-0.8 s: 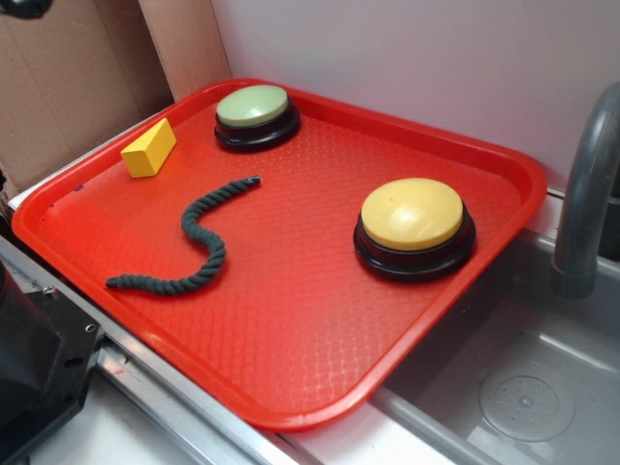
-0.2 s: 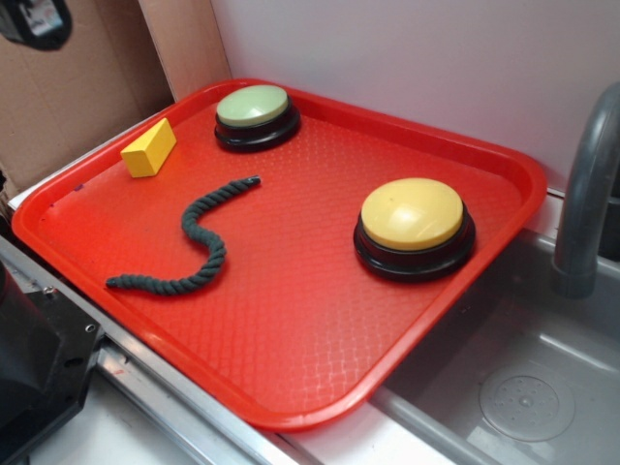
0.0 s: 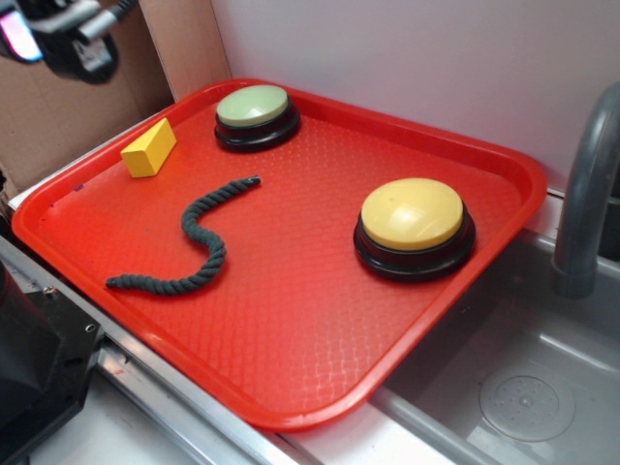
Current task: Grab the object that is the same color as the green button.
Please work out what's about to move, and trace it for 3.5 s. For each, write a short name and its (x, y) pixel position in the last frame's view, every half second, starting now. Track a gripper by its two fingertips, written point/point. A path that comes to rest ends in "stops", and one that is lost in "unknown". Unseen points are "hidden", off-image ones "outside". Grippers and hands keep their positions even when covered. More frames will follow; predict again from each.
dark green rope: (201, 238) (201, 238) (201, 238) (201, 238) (201, 237) (193, 227) (184, 201) (145, 163)
robot's right gripper: (41, 59)/(94, 72) (130, 153)/(197, 170) (157, 235)/(226, 247) (188, 262)/(253, 273) (214, 263)/(252, 266) (220, 263)/(240, 265) (202, 212)/(221, 214) (138, 123)/(156, 126)

